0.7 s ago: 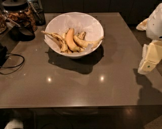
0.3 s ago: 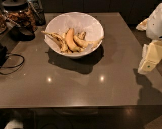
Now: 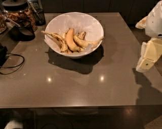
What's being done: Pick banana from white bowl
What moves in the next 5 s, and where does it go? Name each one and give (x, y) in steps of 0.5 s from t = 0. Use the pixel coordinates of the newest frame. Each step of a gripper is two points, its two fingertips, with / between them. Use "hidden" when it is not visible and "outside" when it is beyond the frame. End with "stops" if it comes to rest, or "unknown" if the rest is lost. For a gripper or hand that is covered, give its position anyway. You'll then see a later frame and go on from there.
cream two-finger robot gripper: (140, 70)/(137, 26) (128, 61)/(129, 25) (120, 55)/(124, 22) (113, 51)/(118, 19) (101, 47)/(108, 17) (91, 43)/(99, 14) (86, 40)/(94, 14) (85, 38)/(94, 18) (85, 39)/(95, 26) (85, 40)/(94, 30) (83, 42)/(93, 32)

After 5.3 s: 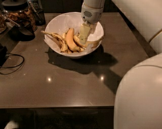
yellow spotted banana: (88, 43) (88, 43) (88, 43) (88, 43) (88, 43) (88, 43) (88, 42) (88, 42) (88, 41) (88, 40) (87, 37)
cream two-finger robot gripper: (82, 43)/(92, 33) (83, 44)/(92, 34) (83, 45)/(92, 36) (83, 46)/(92, 37) (84, 47)/(91, 39) (85, 46)/(90, 40) (85, 46)/(91, 39) (86, 45)/(92, 39) (88, 44)/(93, 38) (87, 43)/(92, 37) (88, 41)/(93, 35)

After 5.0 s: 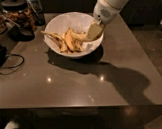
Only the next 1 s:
yellow spotted banana: (87, 37) (88, 39) (90, 42)
cream two-finger robot gripper: (88, 41)/(93, 35) (91, 43)/(95, 37) (94, 46)/(97, 40)

